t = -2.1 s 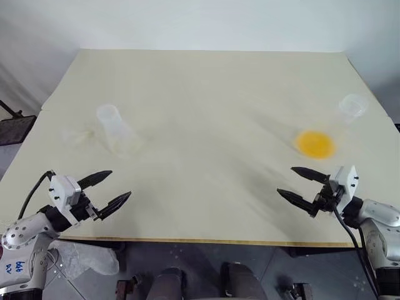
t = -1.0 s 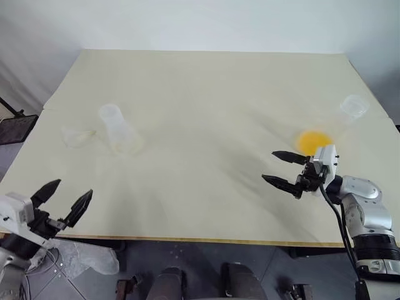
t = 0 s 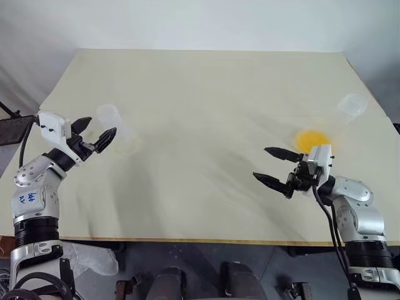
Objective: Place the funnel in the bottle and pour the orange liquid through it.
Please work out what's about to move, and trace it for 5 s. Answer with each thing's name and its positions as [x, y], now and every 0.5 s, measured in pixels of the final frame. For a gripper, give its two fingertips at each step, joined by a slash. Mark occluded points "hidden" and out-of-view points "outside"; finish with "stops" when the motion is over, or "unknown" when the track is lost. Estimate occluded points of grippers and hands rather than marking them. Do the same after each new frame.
translucent plastic conical flask: [118, 131] [119, 129] [119, 126] [171, 134] [220, 145] [251, 164] [253, 167] [250, 163] stops
left gripper: [92, 118]/[116, 127] [101, 113]/[120, 121] [107, 109]/[123, 115] [167, 114]/[176, 126] [222, 122]/[227, 140] [258, 144]/[260, 165] [260, 146]/[263, 170] [255, 137]/[262, 169] [240, 133]/[246, 160] [179, 123]/[191, 148] [81, 145]/[108, 158]
right gripper: [264, 149]/[252, 173] [263, 147]/[252, 171] [264, 144]/[251, 167] [273, 149]/[262, 173] [285, 155]/[274, 179] [300, 160]/[285, 183] [299, 160]/[284, 184] [300, 153]/[284, 178] [300, 154]/[284, 178] [294, 156]/[281, 182] [285, 160]/[275, 188]

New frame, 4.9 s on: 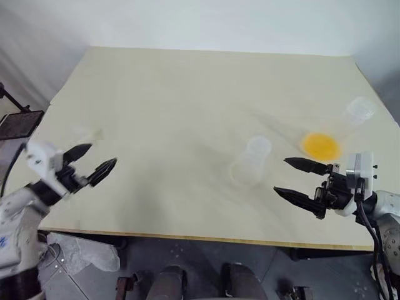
clear funnel: [82, 132] [82, 132] [82, 132] [82, 132] [82, 132] [82, 132] [91, 132] [114, 126] [185, 108] [226, 113] [241, 120]
left gripper: [92, 144]/[117, 159] [39, 149]/[71, 157] [28, 127]/[59, 130] [61, 129]/[86, 130] [63, 129]/[87, 128] [63, 129]/[88, 128] [86, 131]/[96, 130] [112, 125]/[116, 126] [186, 109]/[189, 112] [225, 115]/[226, 119] [237, 124]/[238, 127]
right gripper: [284, 159]/[273, 187] [288, 163]/[281, 192] [286, 160]/[279, 191] [283, 159]/[275, 190] [288, 156]/[278, 188] [292, 154]/[282, 186] [299, 154]/[289, 187] [301, 154]/[289, 189] [299, 156]/[287, 188] [290, 157]/[276, 189] [281, 160]/[265, 191]

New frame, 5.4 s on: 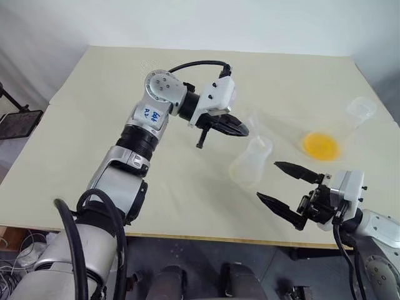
clear funnel: [252, 126] [262, 131] [262, 131] [263, 139] [264, 141] [265, 142] [260, 140] stops
tall clear bottle: [339, 130] [339, 130] [339, 130] [339, 130] [339, 130] [339, 130] [335, 129] [334, 128] [334, 128] [334, 128] [326, 125]
left gripper: [248, 130]/[248, 134] [257, 133]/[257, 138] [257, 134]/[257, 139] [262, 127]/[253, 144] [254, 109]/[241, 143] [201, 122]/[204, 151] [184, 140]/[189, 169] [181, 149]/[188, 179] [181, 150]/[189, 179] [180, 149]/[189, 179] [187, 145]/[195, 174]
right gripper: [274, 163]/[256, 193] [288, 161]/[268, 188] [296, 159]/[274, 183] [298, 157]/[275, 181] [305, 157]/[282, 179] [340, 155]/[310, 167] [378, 153]/[343, 155] [375, 129]/[341, 129] [365, 115]/[332, 114] [358, 107]/[326, 105] [339, 103]/[312, 111]

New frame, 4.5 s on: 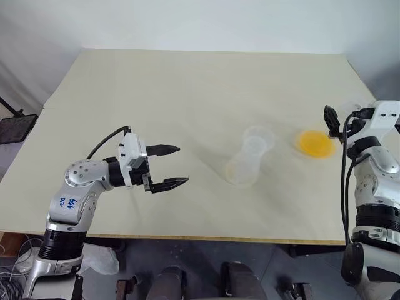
tall clear bottle: [334, 128] [326, 125] [317, 122] [309, 118] [311, 111] [314, 105] [314, 99] [312, 98] [311, 96] [310, 94] [310, 91]
left gripper: [180, 149]/[189, 179] [187, 145]/[195, 174] [194, 141]/[201, 170] [199, 137]/[206, 166] [200, 137]/[206, 166] [200, 137]/[206, 166] [200, 136]/[206, 165] [200, 136]/[206, 166] [200, 140]/[202, 171] stops
right gripper: [358, 107]/[326, 105] [339, 103]/[312, 111] [320, 99]/[297, 116] [301, 96]/[282, 122] [291, 98]/[277, 123] [283, 101]/[274, 125] [279, 99]/[274, 121] [276, 101]/[273, 122] [275, 101]/[273, 122] stops

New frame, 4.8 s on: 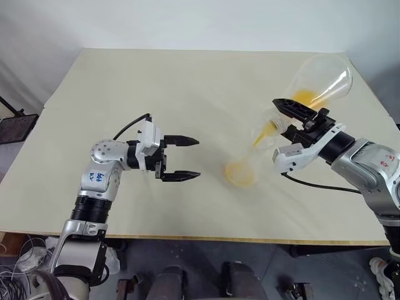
tall clear bottle: [310, 92] [310, 90] [311, 88] [310, 86] [310, 84] [310, 83] [307, 83] [304, 83] [309, 88] [326, 101] [335, 118]
right gripper: [273, 100]/[271, 120] [272, 100]/[272, 119] [272, 100]/[272, 118] [270, 100]/[272, 118] [269, 100]/[271, 118] [269, 99]/[272, 116] [266, 101]/[270, 117] [263, 103]/[268, 118] [275, 94]/[272, 115] [326, 84]/[306, 97] [354, 94]/[329, 96]

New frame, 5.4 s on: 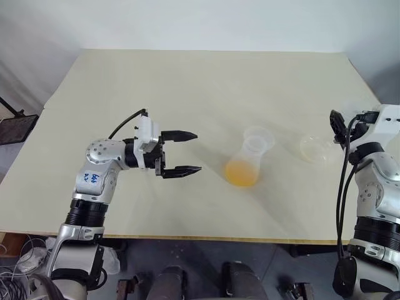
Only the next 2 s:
tall clear bottle: [337, 133] [346, 130] [350, 133] stops
left gripper: [198, 136]/[201, 168] [200, 136]/[204, 166] [198, 134]/[204, 163] [187, 135]/[195, 159] [161, 157]/[168, 181]
right gripper: [354, 111]/[332, 110] [371, 101]/[335, 101] [386, 96]/[351, 96] [376, 96]/[346, 105] [334, 161]/[321, 187]

